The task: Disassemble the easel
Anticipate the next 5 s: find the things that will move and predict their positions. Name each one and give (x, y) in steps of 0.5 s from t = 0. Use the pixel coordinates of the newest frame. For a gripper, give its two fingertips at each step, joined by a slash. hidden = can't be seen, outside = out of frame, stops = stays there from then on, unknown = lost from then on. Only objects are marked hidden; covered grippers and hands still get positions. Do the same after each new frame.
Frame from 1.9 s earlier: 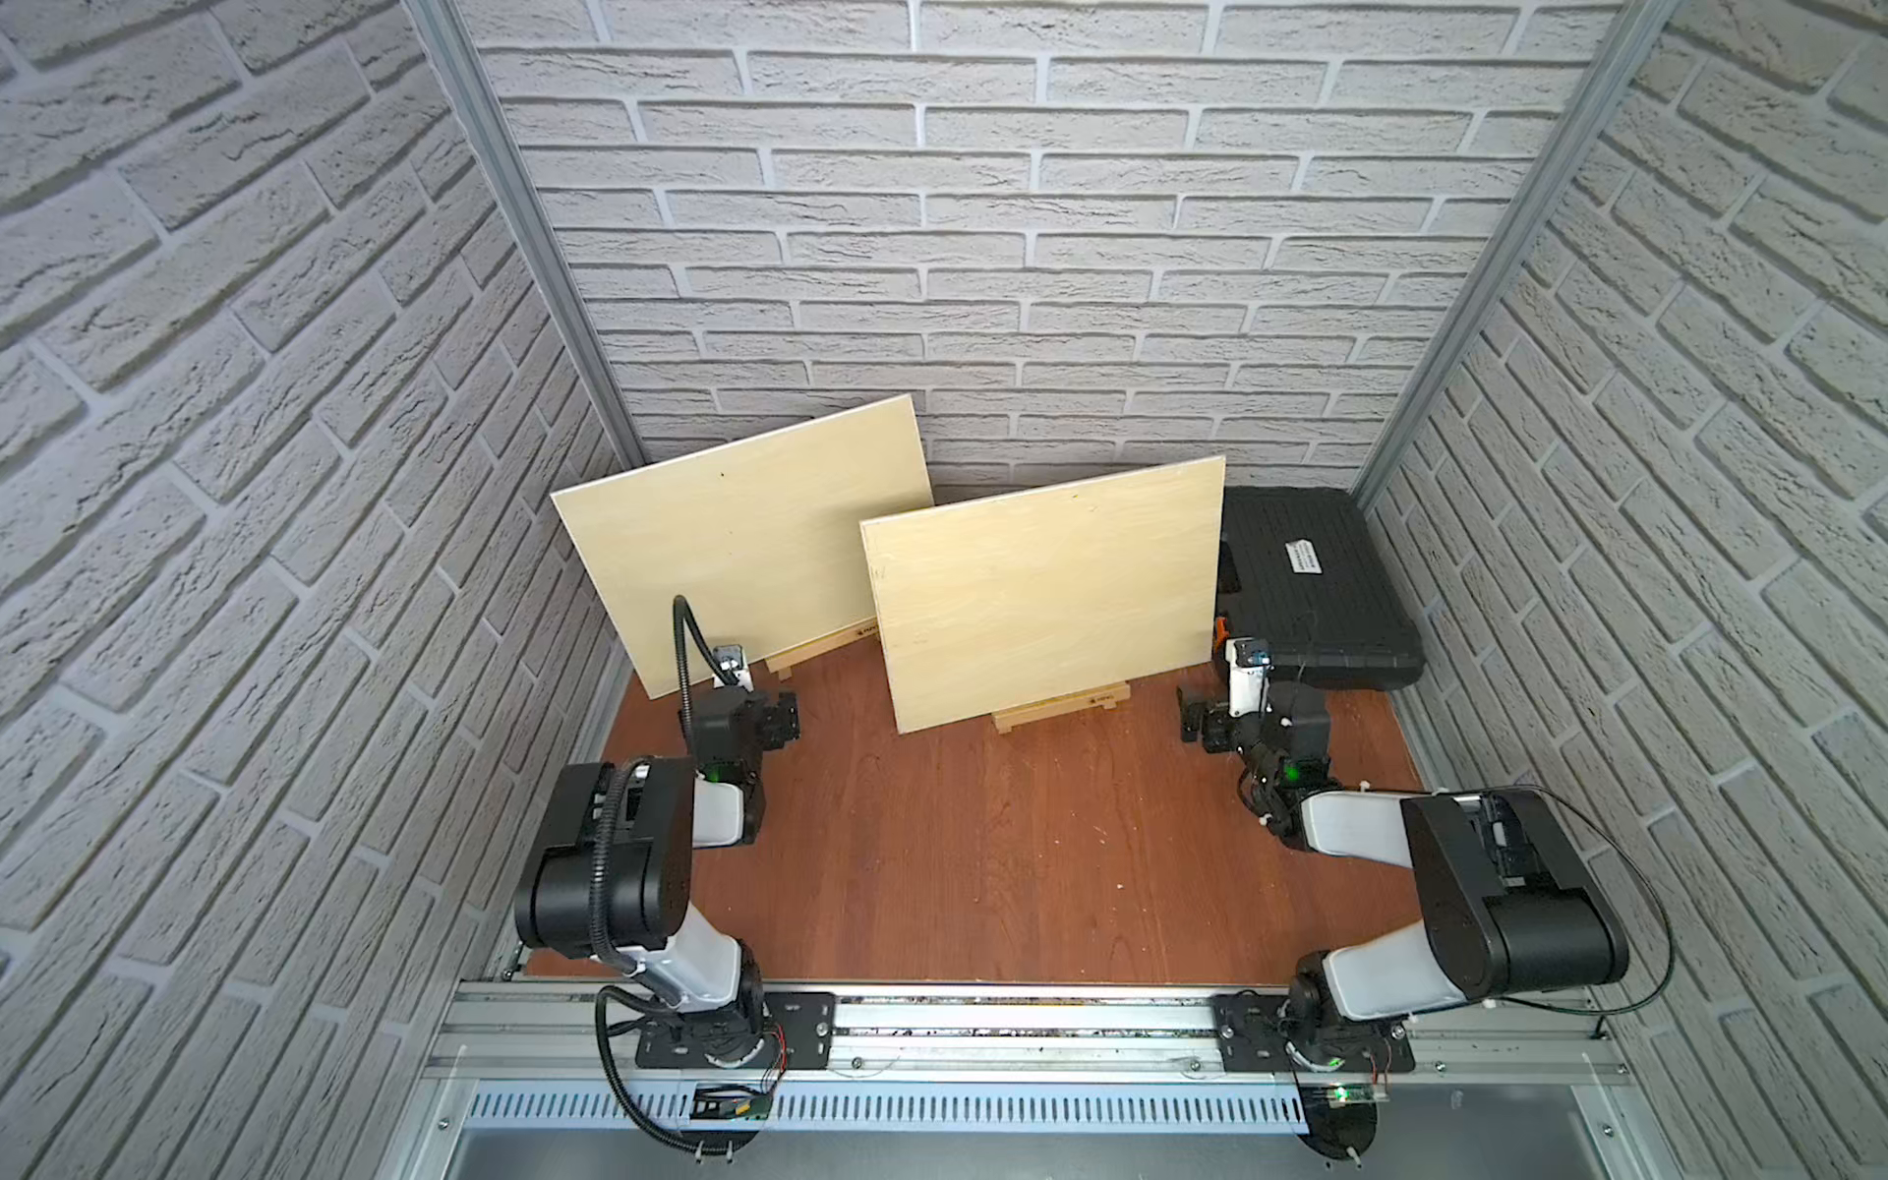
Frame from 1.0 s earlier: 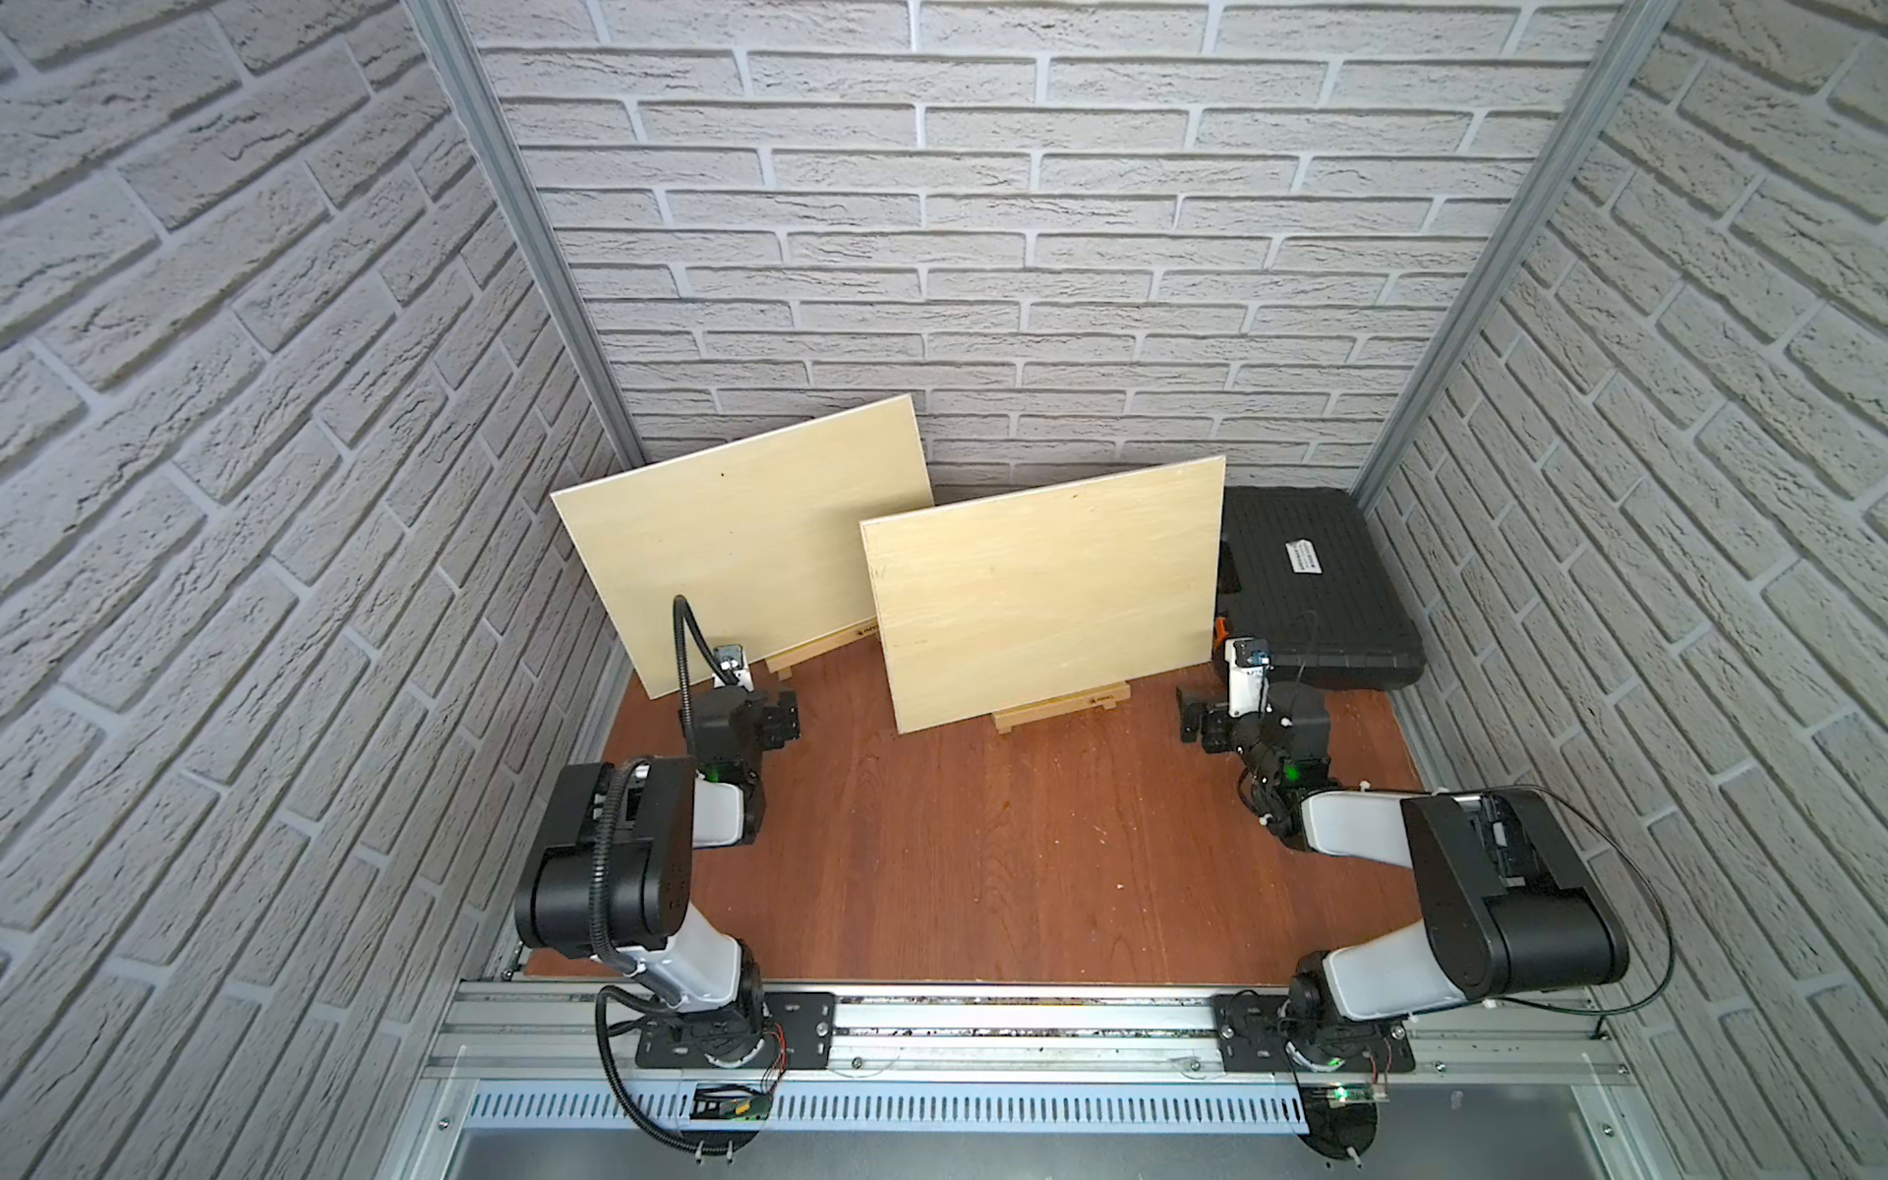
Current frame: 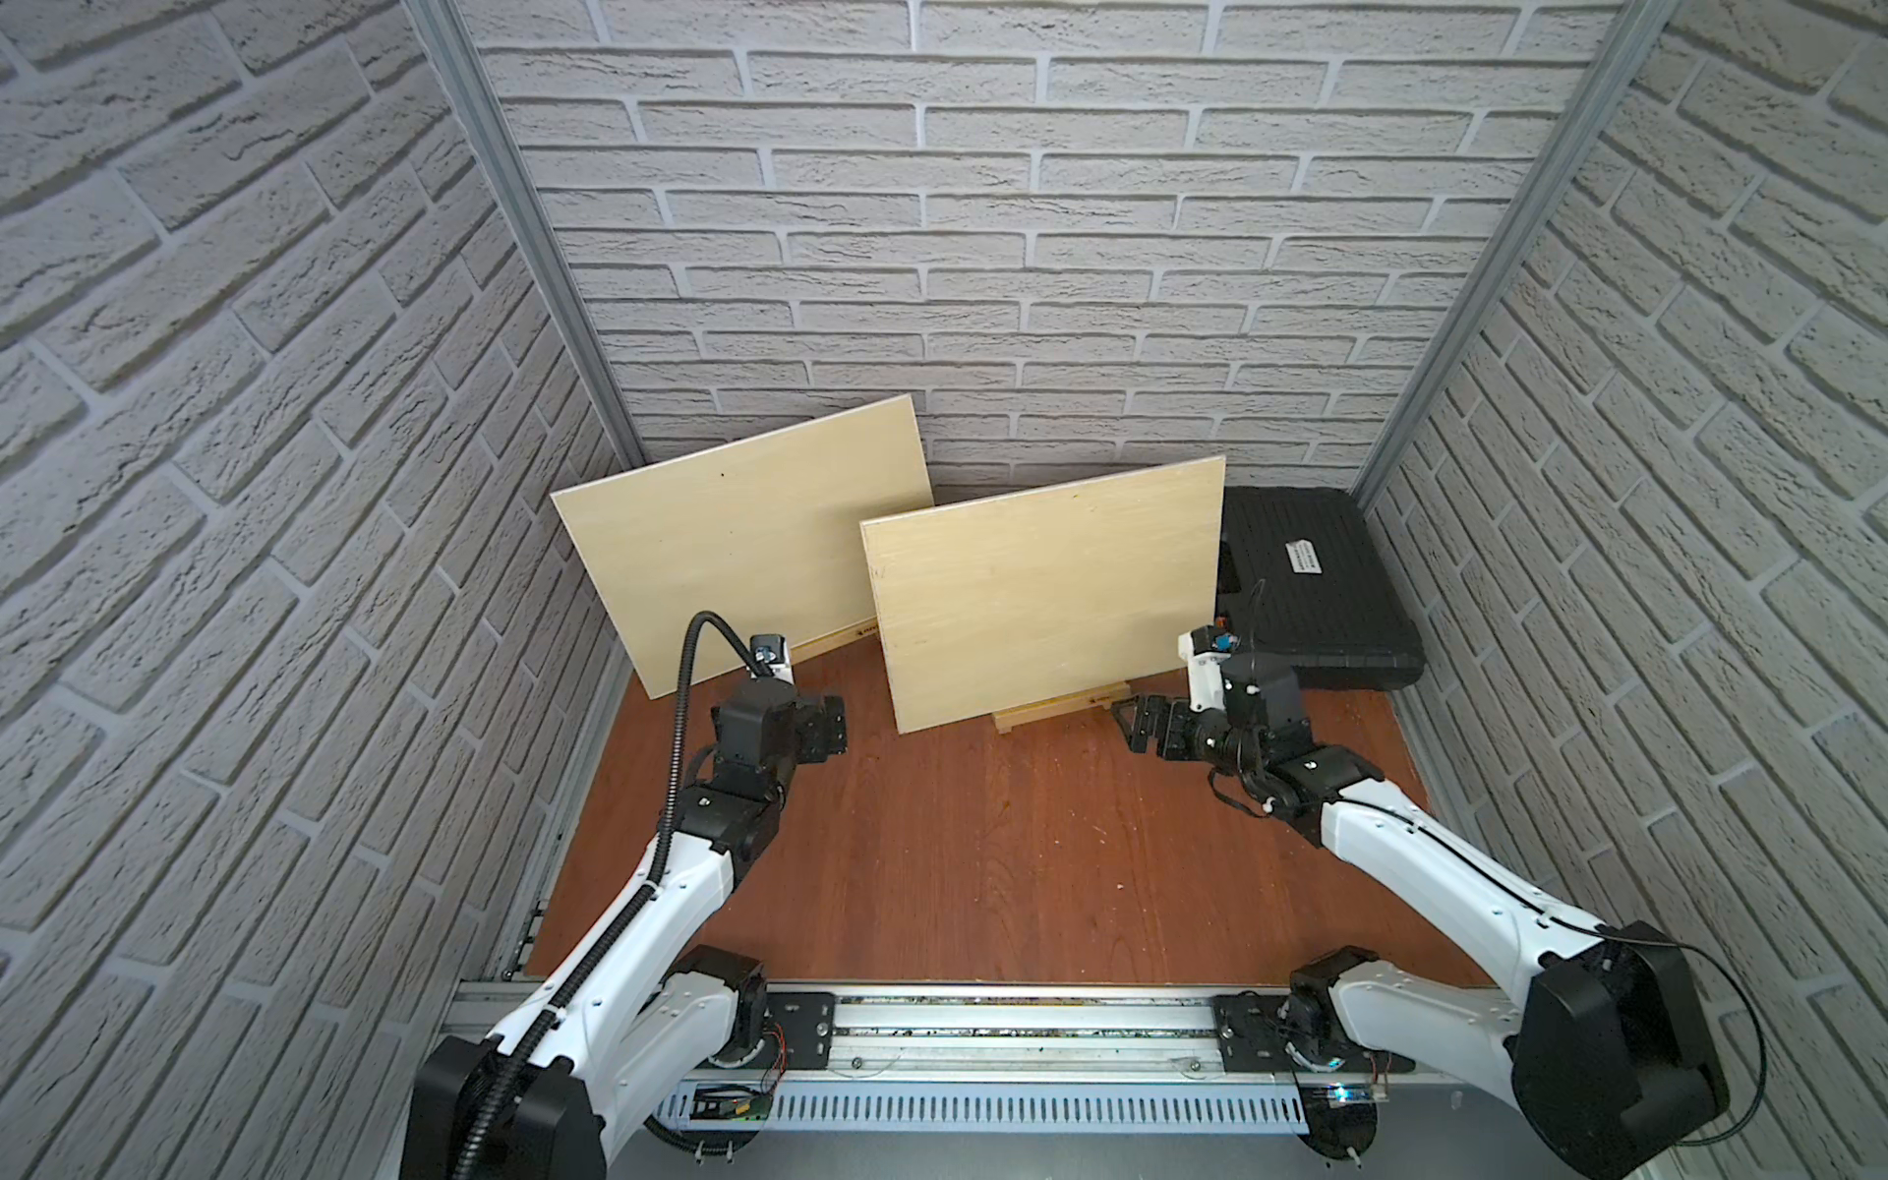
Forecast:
light plywood board: (1047, 593) (1047, 593) (1047, 593) (1041, 591) (1033, 590) (1019, 607) (988, 634) (965, 655) stops
small wooden easel: (1053, 640) (1053, 640) (1053, 640) (1049, 638) (1044, 640) (1029, 654) (999, 677) (985, 696) stops
robot's left gripper: (753, 698)/(830, 694) (765, 712)/(842, 708) (767, 711)/(844, 708) (768, 714)/(845, 712) (767, 717)/(845, 717) (751, 717)/(832, 716) (737, 725)/(821, 724) (729, 731)/(813, 728) (724, 721)/(805, 718) (754, 720)/(815, 727) (785, 702)/(820, 711)
robot's right gripper: (1117, 705)/(1176, 709) (1097, 700)/(1138, 729) (1094, 689)/(1114, 713) (1091, 681)/(1101, 696) (1089, 677)/(1095, 689) (1078, 696)/(1082, 708) (1042, 728)/(1046, 740) (1029, 744)/(1042, 765) (1030, 757)/(1068, 770) (1026, 749)/(1069, 739) (1067, 720)/(1102, 710)

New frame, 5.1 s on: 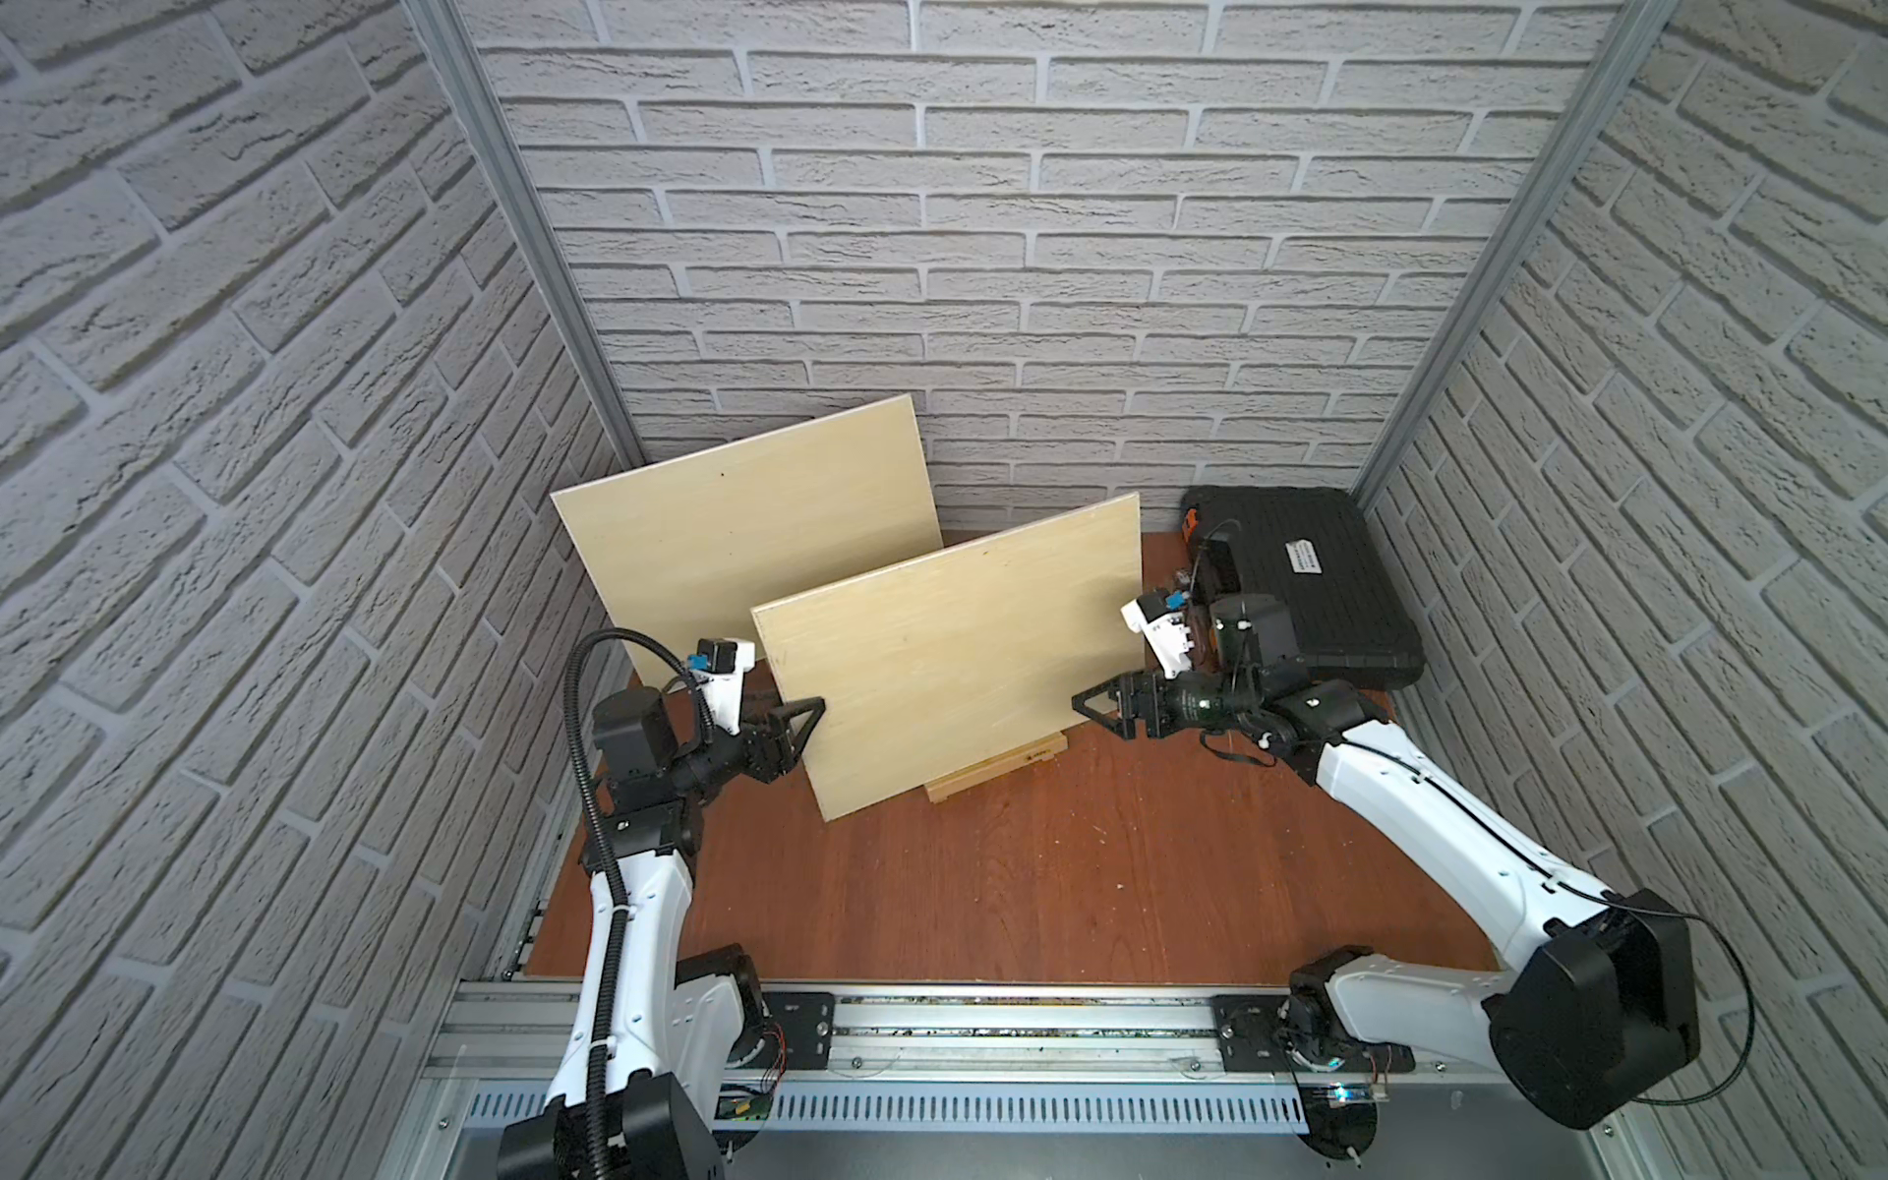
light plywood board: (965, 655) (967, 655) (968, 653) (967, 650) (976, 655) (977, 654) (979, 648) (983, 644) (989, 671) (995, 718) (1000, 755)
robot's left gripper: (787, 694)/(820, 705) (798, 685)/(825, 697) (802, 679)/(821, 689) (807, 672)/(823, 680) (814, 676)/(827, 683) (814, 676)/(827, 683) (816, 672)/(830, 679) (816, 666)/(832, 673) (820, 690)/(839, 699) (827, 763)/(852, 771) (827, 772)/(853, 779)
robot's right gripper: (1075, 703)/(1108, 694) (1130, 636)/(1153, 635) (1146, 600)/(1159, 598) (1120, 609)/(1121, 601) (1125, 607)/(1124, 600) (1124, 608)/(1124, 601) (1125, 598)/(1125, 590) (1128, 589)/(1128, 580) (1151, 621)/(1154, 609) (1149, 693)/(1155, 680) (1145, 712)/(1152, 700)

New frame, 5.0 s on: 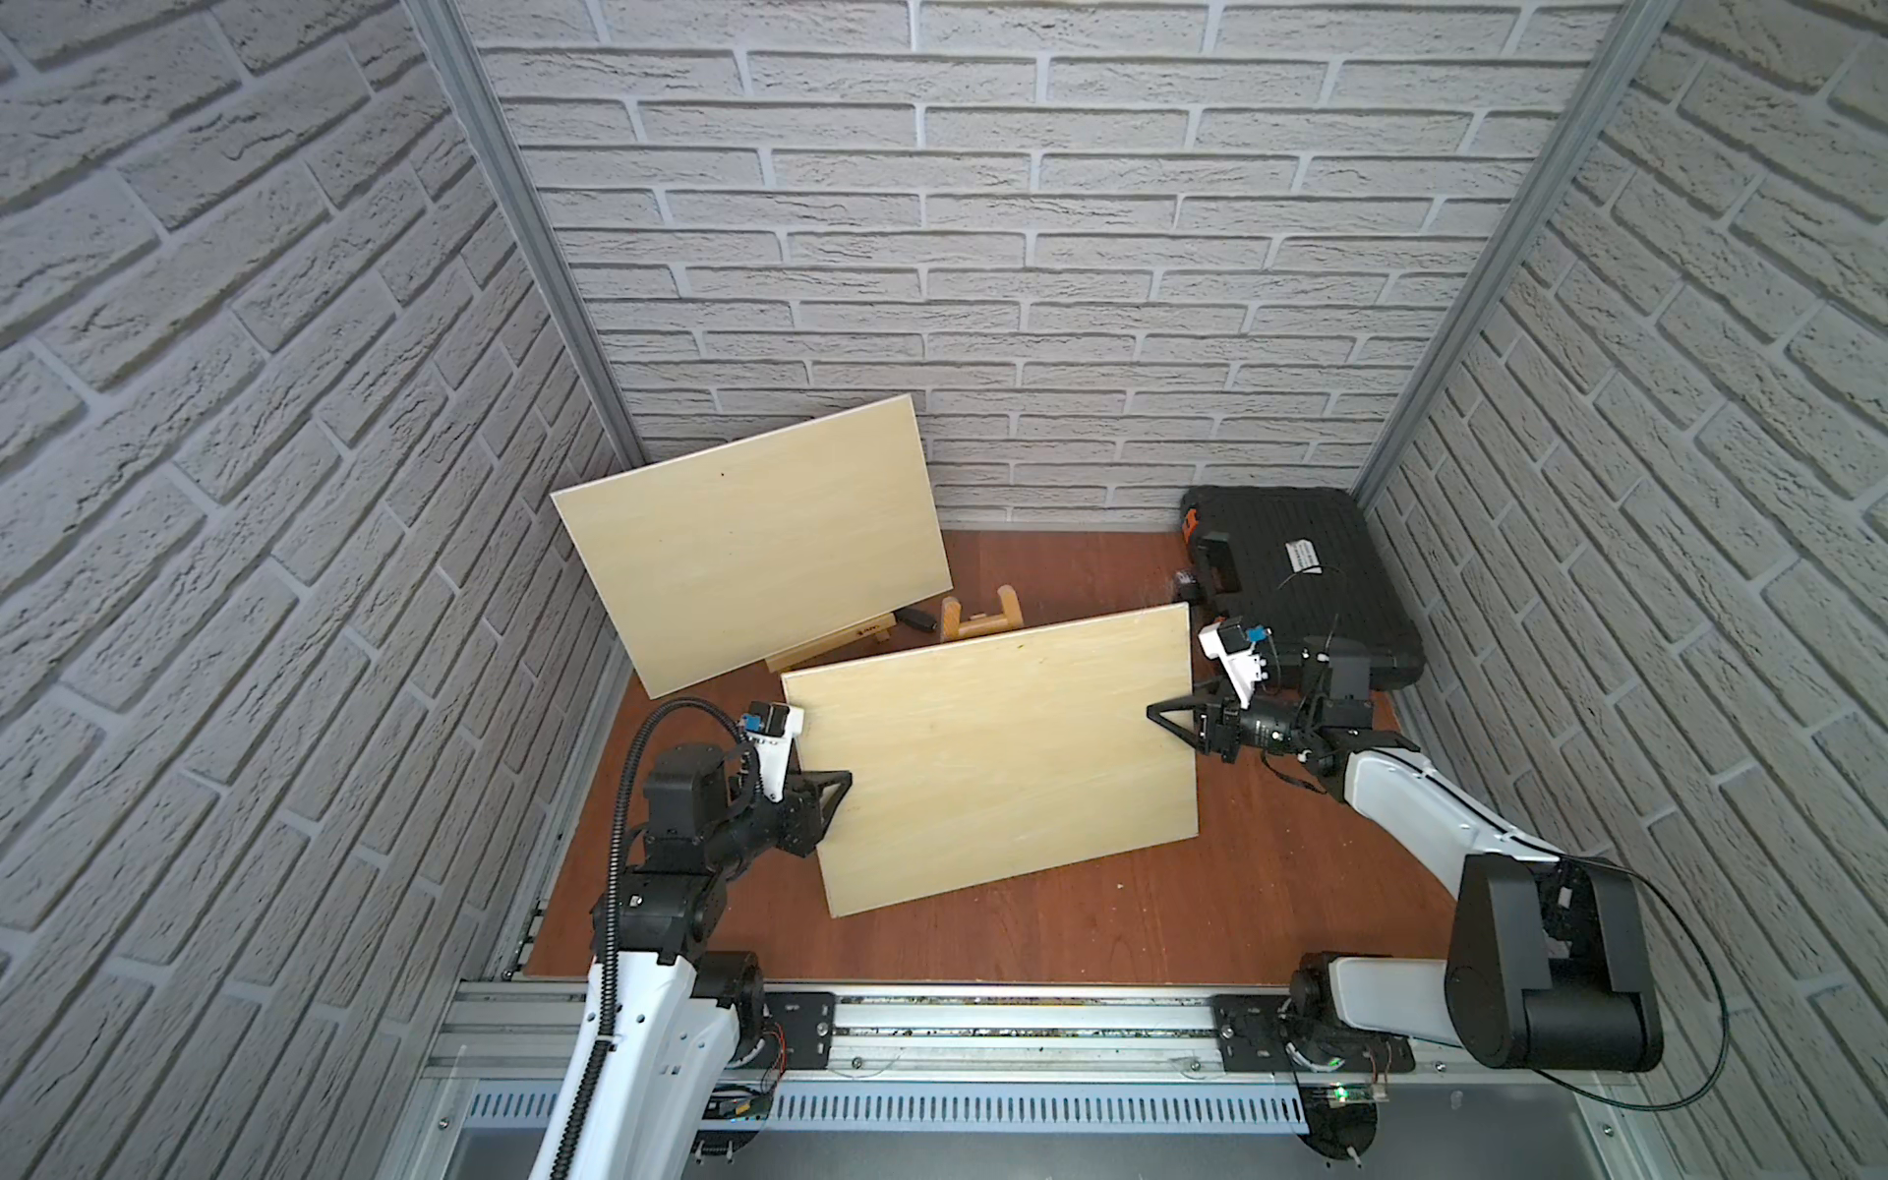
light plywood board: (1000, 755) (1011, 750) (1032, 742) (1044, 736) (1061, 725) (1086, 716) (1087, 716) (1078, 719) (1065, 713) (1057, 711) (1075, 738)
robot's left gripper: (827, 772)/(853, 779) (842, 755)/(865, 766) (865, 756)/(883, 768) (886, 753)/(898, 764) (913, 761)/(920, 768) (950, 769)/(954, 773) (958, 765)/(962, 769) (942, 772)/(947, 775) (928, 763)/(933, 766) stops
robot's right gripper: (1145, 712)/(1152, 700) (1135, 717)/(1164, 703) (1167, 690)/(1215, 681) (1201, 675)/(1258, 670) (1218, 668)/(1277, 661) (1205, 675)/(1257, 668) (1205, 665)/(1261, 661) (1202, 613)/(1243, 623) (1191, 615)/(1212, 625) (1185, 616)/(1207, 626) (1180, 634)/(1197, 638)

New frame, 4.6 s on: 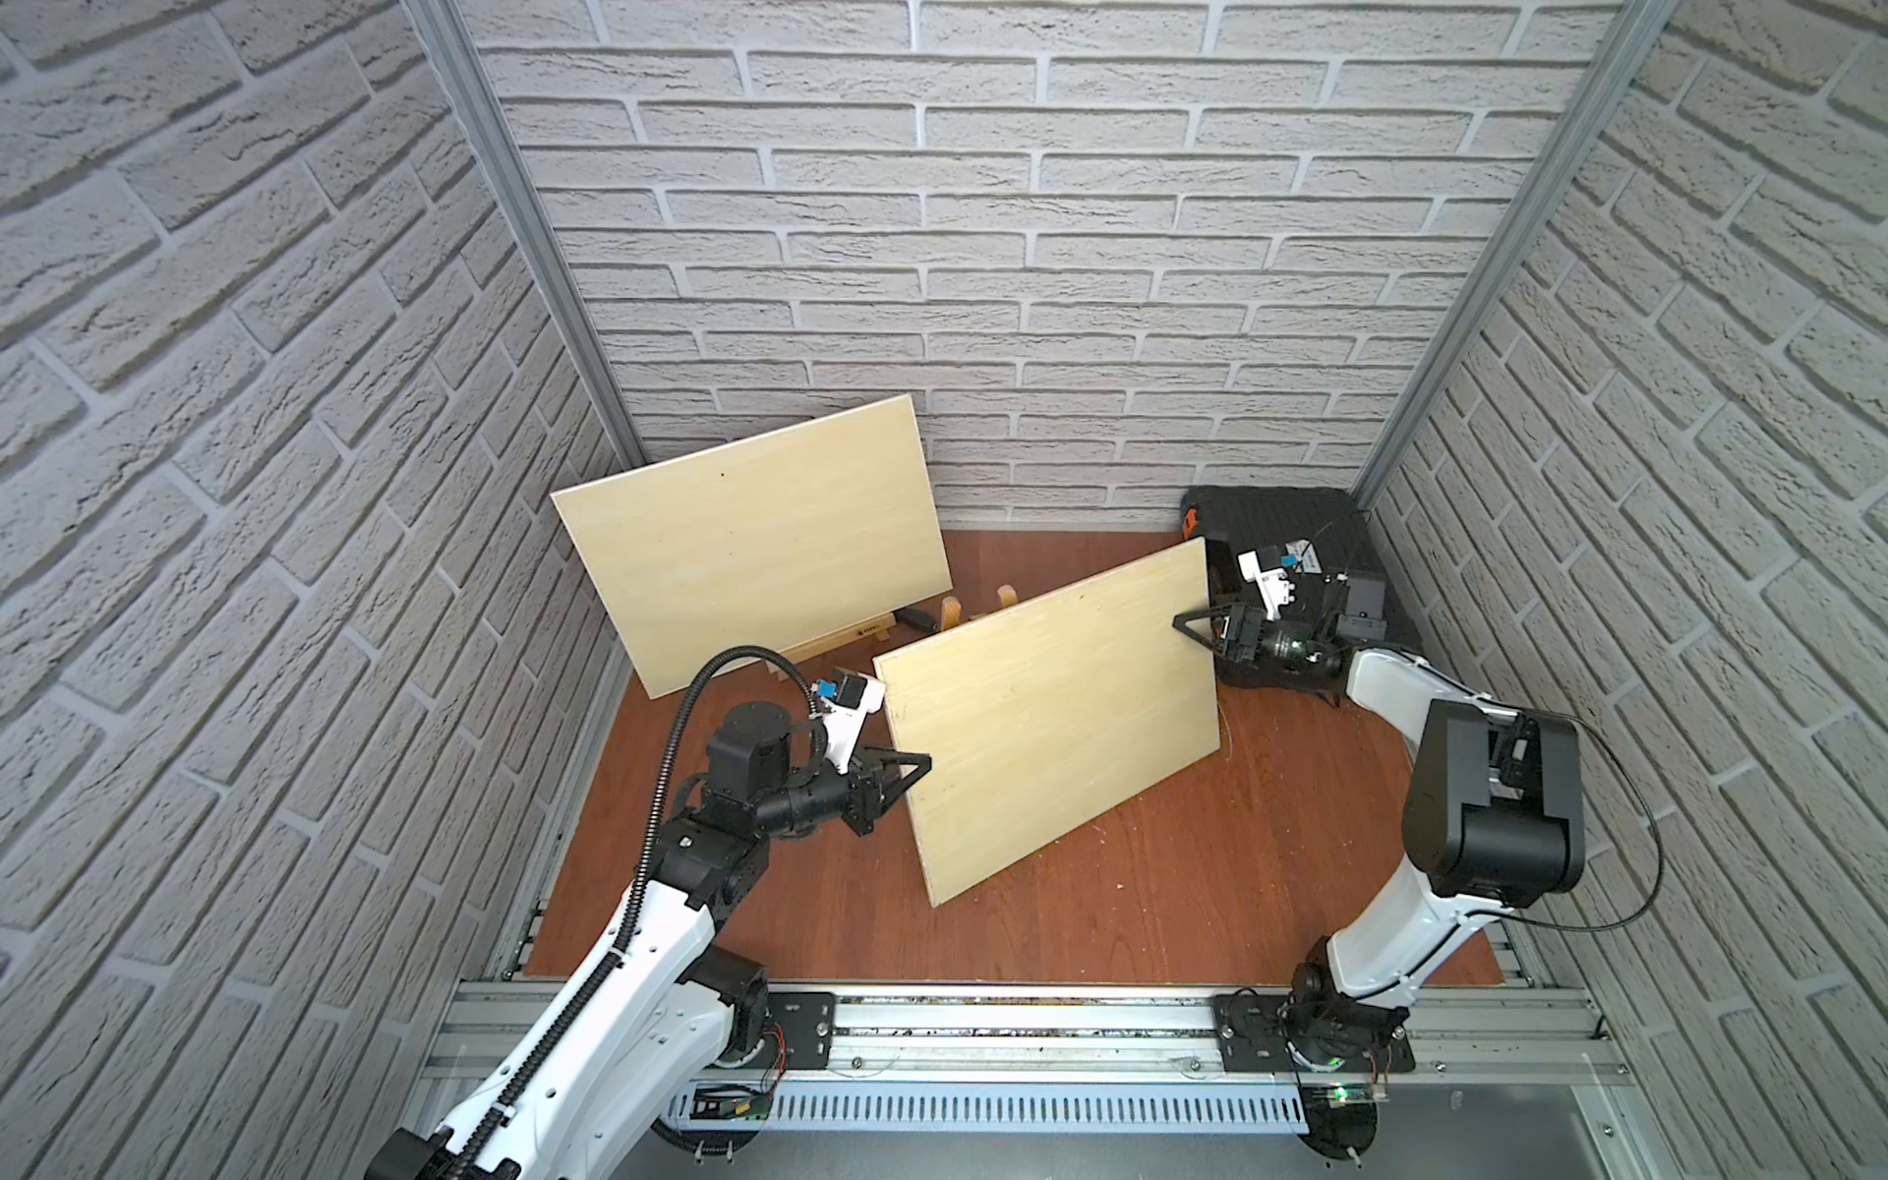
light plywood board: (1056, 711) (1080, 744) (1104, 778) (1136, 790) (1182, 786) (1235, 782) (1256, 782) (1262, 784) stops
robot's left gripper: (924, 761)/(928, 764) (923, 765)/(927, 769) (936, 780)/(942, 783) (971, 784)/(978, 788) (1027, 772)/(1035, 775) (1072, 773)/(1081, 776) (1090, 771)/(1100, 773) (1092, 770)/(1103, 772) (1101, 787)/(1113, 790) stops
robot's right gripper: (1175, 621)/(1193, 630) (1187, 646)/(1208, 649) (1225, 703)/(1272, 714) (1265, 698)/(1332, 719) (1237, 694)/(1286, 713) (1232, 707)/(1278, 723) (1231, 707)/(1276, 723) (1229, 711)/(1275, 726) (1236, 687)/(1286, 705) (1232, 605)/(1284, 616) (1232, 627)/(1284, 636)

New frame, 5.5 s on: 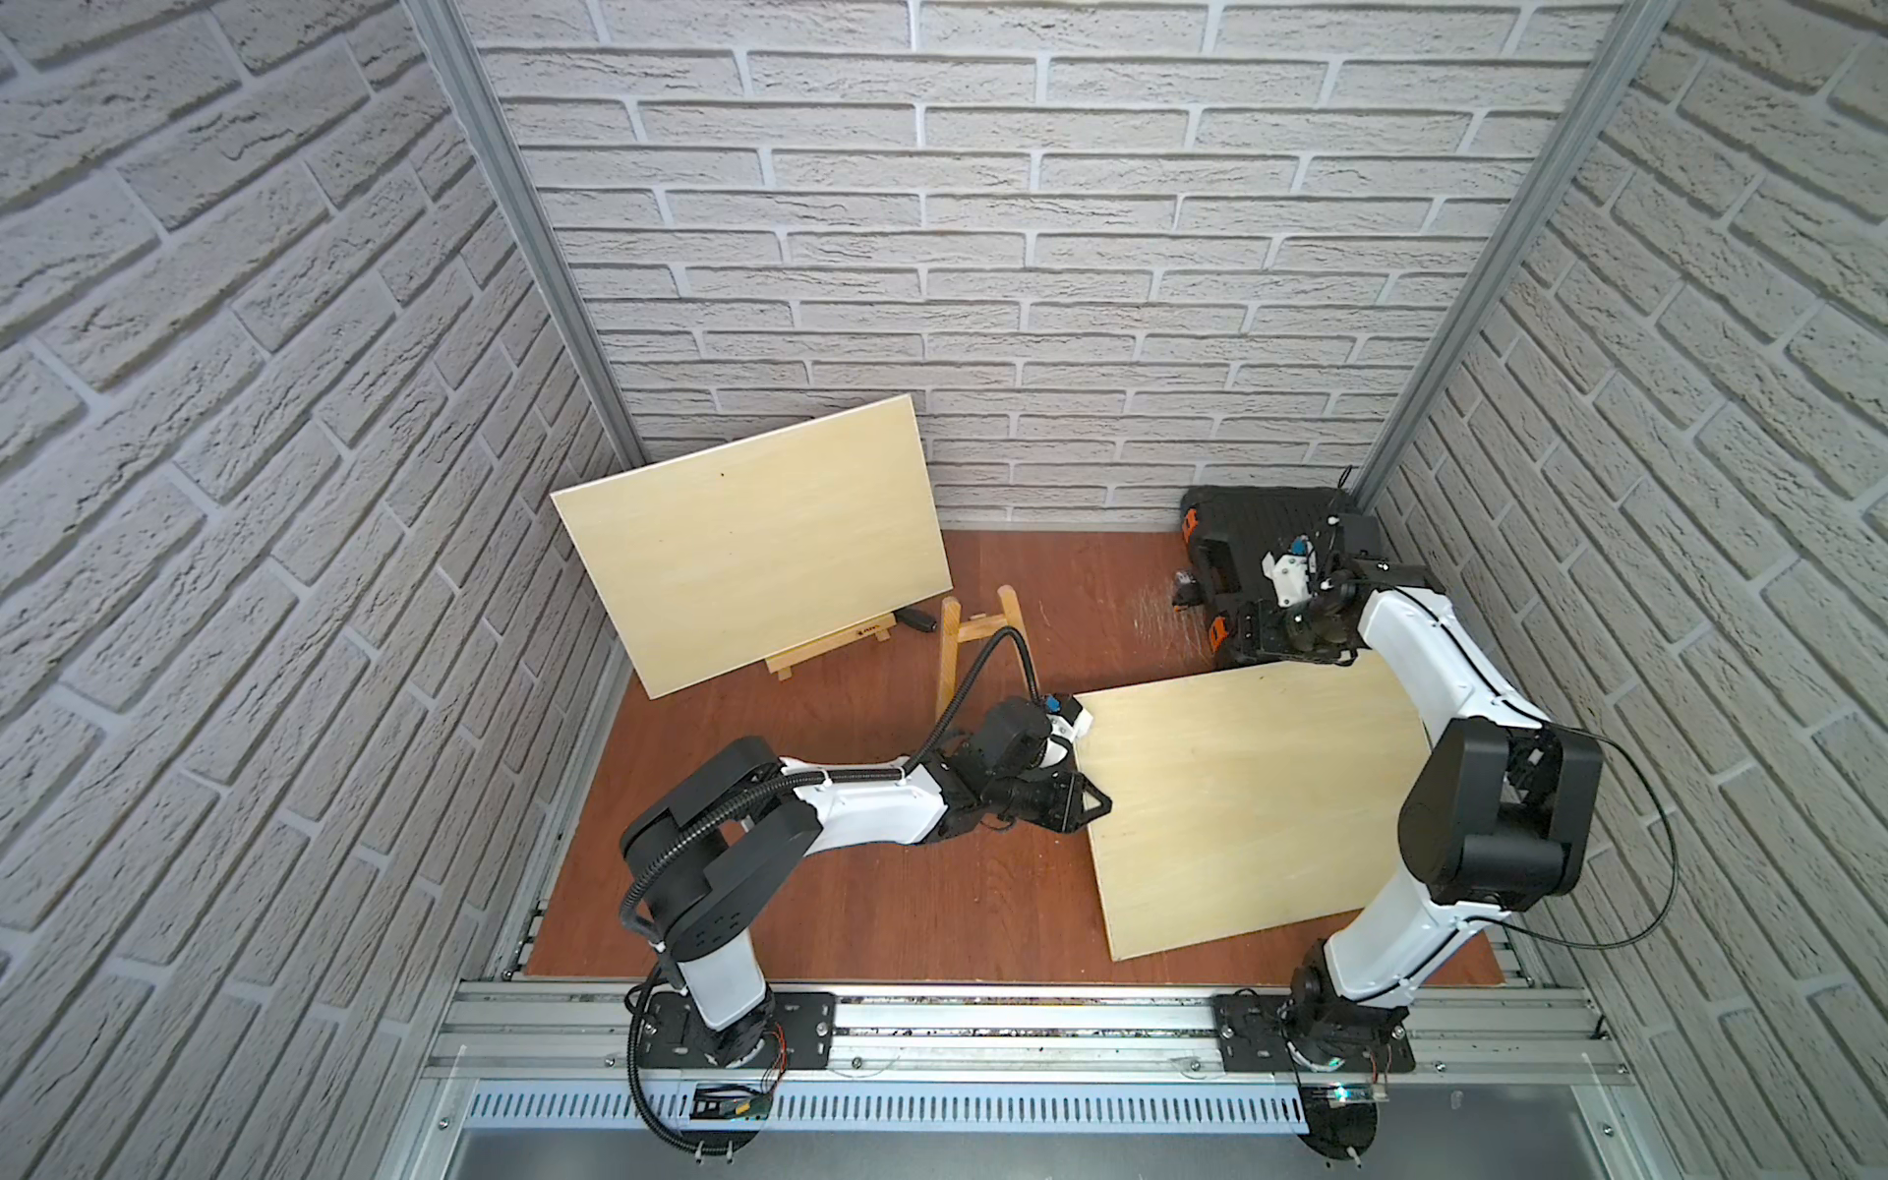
light plywood board: (1274, 799) (1271, 799) (1261, 807) (1268, 822) (1279, 832) stops
robot's left gripper: (1091, 801)/(1104, 805) (1091, 795)/(1103, 799) (1078, 794)/(1091, 798) (1085, 806)/(1099, 810) (1101, 801)/(1115, 806) (1087, 791)/(1088, 791) (1081, 786)/(1090, 790) (1034, 786)/(1068, 802) (954, 777)/(995, 790) (940, 777)/(983, 788) (938, 778)/(981, 790)
robot's right gripper: (1233, 646)/(1282, 652) (1242, 650)/(1293, 655) (1232, 661)/(1281, 665) (1230, 682)/(1281, 686) (1240, 681)/(1301, 688) (1238, 647)/(1299, 658) (1220, 668)/(1277, 680) (1119, 698)/(1172, 697) (1095, 694)/(1145, 691) (1088, 702)/(1137, 700) (1082, 716)/(1131, 714)

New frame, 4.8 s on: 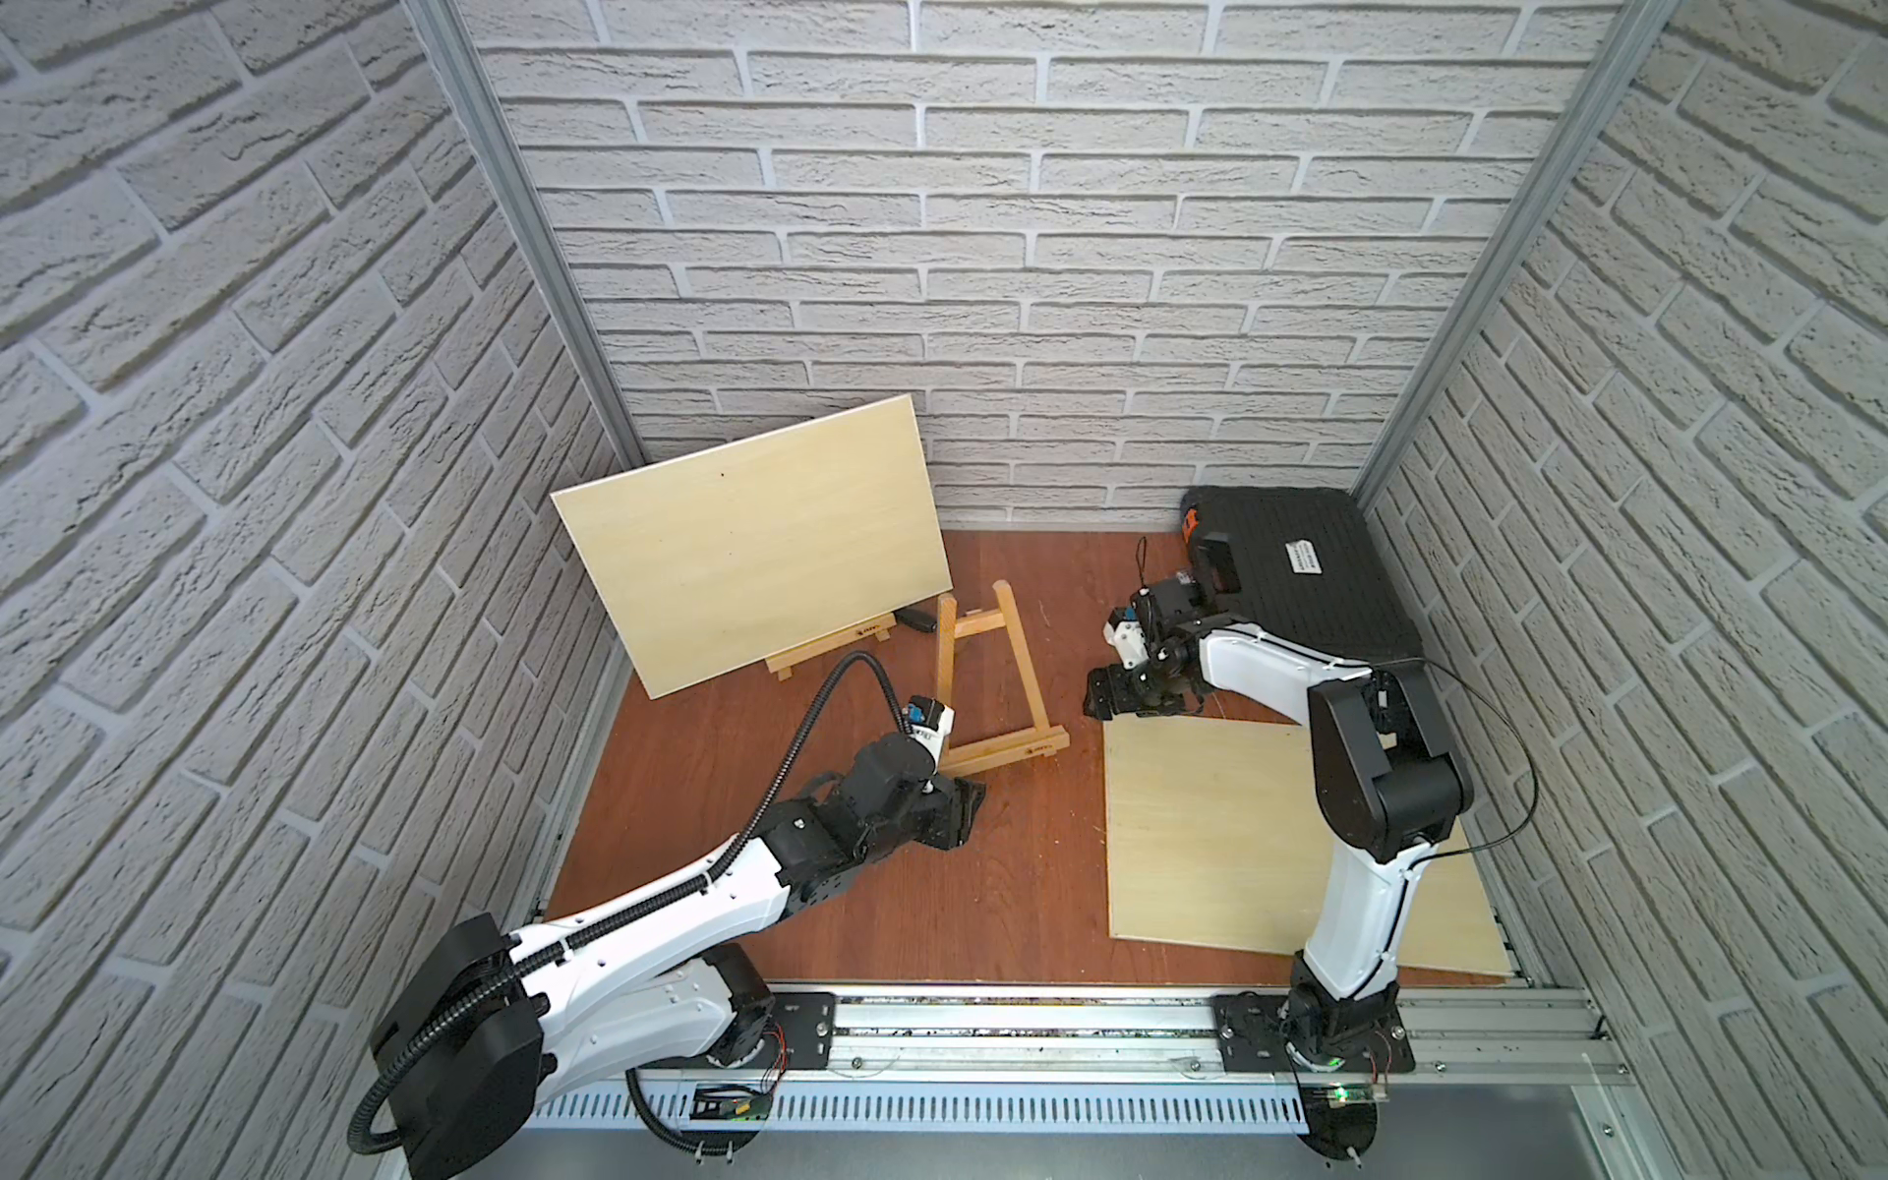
small wooden easel: (988, 687) (988, 687) (988, 687) (988, 687) (988, 687) (986, 691) (990, 704) (1002, 722) (1010, 732) (1010, 732) (1014, 766)
robot's left gripper: (939, 778)/(982, 789) (934, 781)/(977, 792) (891, 773)/(942, 781) (833, 768)/(894, 764) (834, 773)/(894, 770) (825, 770)/(886, 764) (816, 765)/(875, 755) (845, 730)/(895, 720) (910, 692)/(935, 687) (972, 691)/(979, 690) (996, 762)/(1003, 762)
robot's right gripper: (1085, 711)/(1133, 709) (1081, 717)/(1130, 715) (1084, 689)/(1135, 683) (1024, 729)/(1074, 705) (1014, 692)/(1040, 681) (1011, 691)/(1025, 684) (1017, 699)/(1029, 690) (1029, 708)/(1040, 698) (1037, 718)/(1049, 707) (1037, 717)/(1049, 707) (1032, 749)/(1044, 740)

